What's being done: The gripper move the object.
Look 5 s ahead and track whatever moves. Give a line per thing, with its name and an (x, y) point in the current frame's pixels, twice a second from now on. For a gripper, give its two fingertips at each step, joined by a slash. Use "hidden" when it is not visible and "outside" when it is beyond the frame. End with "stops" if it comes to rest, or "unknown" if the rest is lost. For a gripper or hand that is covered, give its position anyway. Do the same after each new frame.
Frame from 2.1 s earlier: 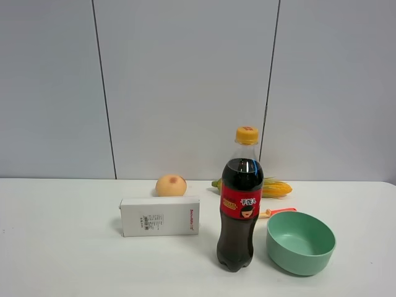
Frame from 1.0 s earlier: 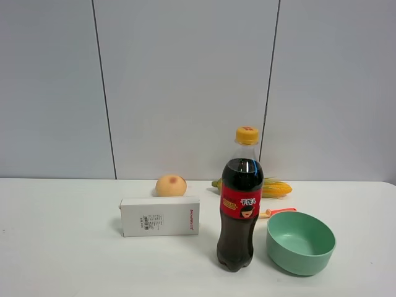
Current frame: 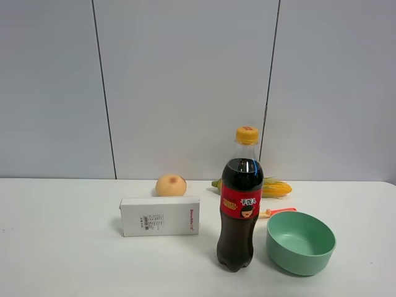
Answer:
black robot gripper: outside outside outside outside outside outside (371, 140)/(372, 131) (344, 164)/(345, 156) (339, 166)/(340, 158) (329, 186)/(329, 178) (313, 194)/(312, 186)

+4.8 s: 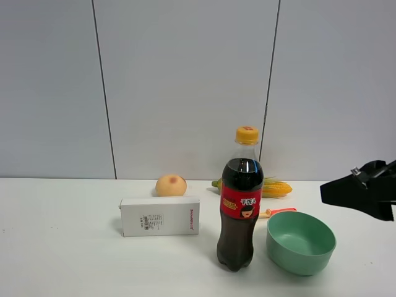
black robot gripper: (322, 197)/(321, 189) (303, 190)/(302, 182) (289, 194)/(290, 186) (270, 197)/(277, 189) (251, 201)/(265, 191) (238, 203)/(257, 193) (231, 204)/(252, 192) (226, 216)/(251, 205) (225, 207)/(250, 197) (225, 208)/(250, 197) (224, 214)/(248, 201)

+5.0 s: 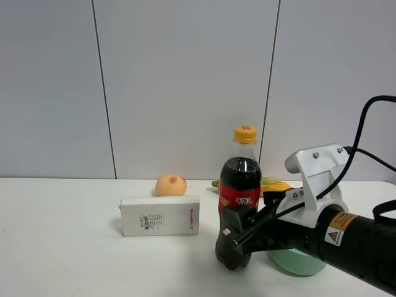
cola bottle with yellow cap: (238, 202) (238, 202) (238, 202) (238, 202) (238, 202) (238, 202) (237, 201) (238, 189) (243, 164) (253, 136) (283, 111)
black robot gripper: (224, 215)/(249, 202) (219, 206)/(244, 194) (215, 204)/(239, 192) (211, 204)/(234, 193) (208, 204)/(231, 193) (209, 203)/(228, 194) (209, 204)/(225, 194) (209, 193)/(225, 184) (212, 169)/(229, 161) (218, 141)/(237, 136) (244, 118)/(264, 115)

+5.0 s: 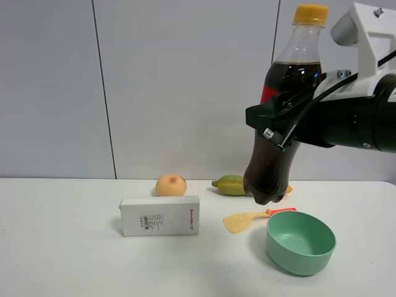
cola bottle with yellow cap: (285, 110) (332, 101) hidden hidden hidden (391, 161) (379, 156) (374, 157) (372, 159) (368, 173) (367, 176)
black robot gripper: (246, 116)/(266, 114) (293, 108)/(312, 106) (350, 103)/(366, 101) (382, 100)/(395, 99) outside (355, 166)/(367, 155) (347, 161)/(352, 152) (344, 160)/(346, 152) (342, 160)/(345, 152) (339, 173)/(342, 164) (338, 176)/(342, 165)

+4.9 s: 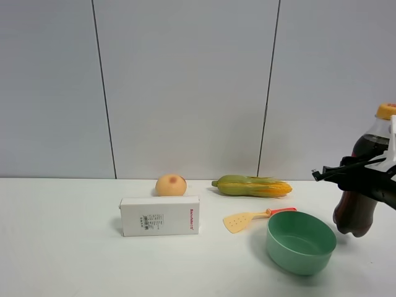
cola bottle with yellow cap: (368, 174) (365, 184) (364, 186) (370, 189) (369, 189) (364, 189) (364, 189) (364, 189) (366, 190) stops
black robot gripper: (338, 173)/(343, 163) (335, 183)/(340, 172) (335, 184)/(340, 173) (340, 178)/(349, 164) (334, 177)/(342, 162) (328, 176)/(335, 161) (331, 171)/(338, 155) (334, 173)/(340, 158) (339, 174)/(343, 158) (338, 175)/(341, 158) (348, 127)/(352, 111)

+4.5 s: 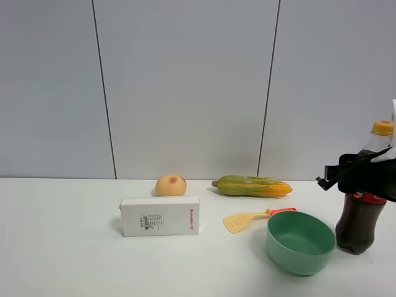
black robot gripper: (337, 177)/(341, 160) (348, 129)/(351, 112) (358, 80)/(362, 65) (369, 32)/(372, 18) outside outside outside outside outside outside outside

